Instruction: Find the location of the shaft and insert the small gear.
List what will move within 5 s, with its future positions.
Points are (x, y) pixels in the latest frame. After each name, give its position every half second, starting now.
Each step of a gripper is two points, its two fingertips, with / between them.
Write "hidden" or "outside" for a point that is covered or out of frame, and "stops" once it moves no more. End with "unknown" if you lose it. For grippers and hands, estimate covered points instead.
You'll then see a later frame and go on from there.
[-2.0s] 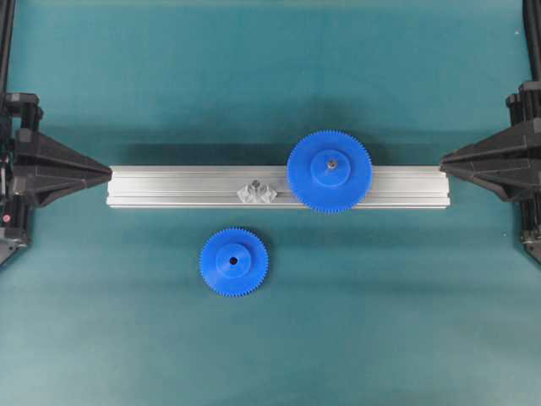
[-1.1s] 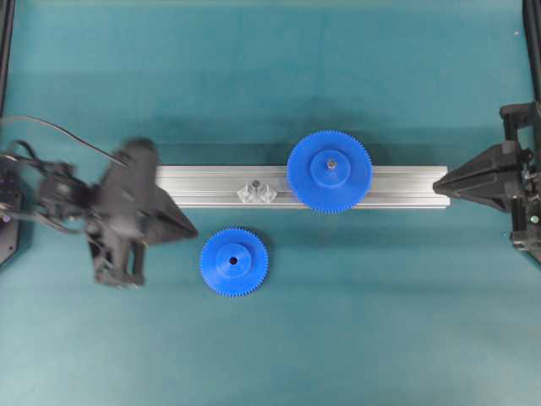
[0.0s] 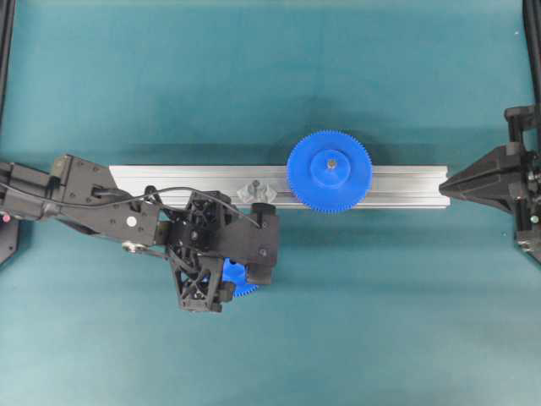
small blue gear: (234, 262) (234, 262) (234, 262) (242, 231) (250, 200) (254, 186) stops
robot's left gripper: (253, 241)/(247, 295) (251, 241)/(245, 295) (251, 248)/(247, 287) (273, 233)/(264, 275) (273, 167)/(265, 209) (277, 160)/(270, 201) (274, 158)/(268, 199) (276, 155)/(269, 201) (295, 145)/(288, 195) (291, 143)/(285, 191) (255, 159)/(252, 209)
robot's right gripper: (446, 185)/(445, 180) (449, 185)/(449, 180) (450, 185)/(450, 180) (453, 185)/(453, 180) (457, 184)/(457, 180) (458, 184)/(458, 179) stops

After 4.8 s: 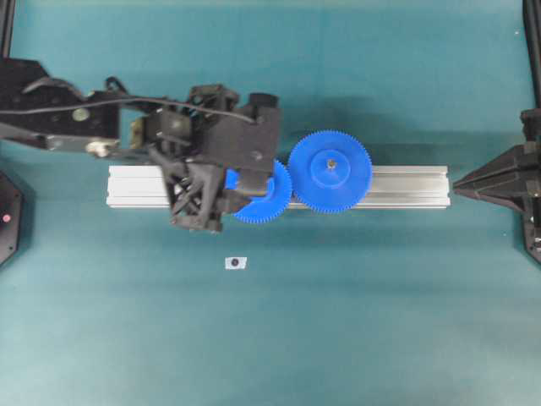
robot's left gripper: (271, 153)/(265, 203) (242, 156)/(240, 207) (224, 157)/(224, 207) (241, 154)/(243, 203) (225, 157)/(225, 208) (202, 159)/(200, 210) (174, 161)/(173, 211) (165, 161)/(163, 211) stops

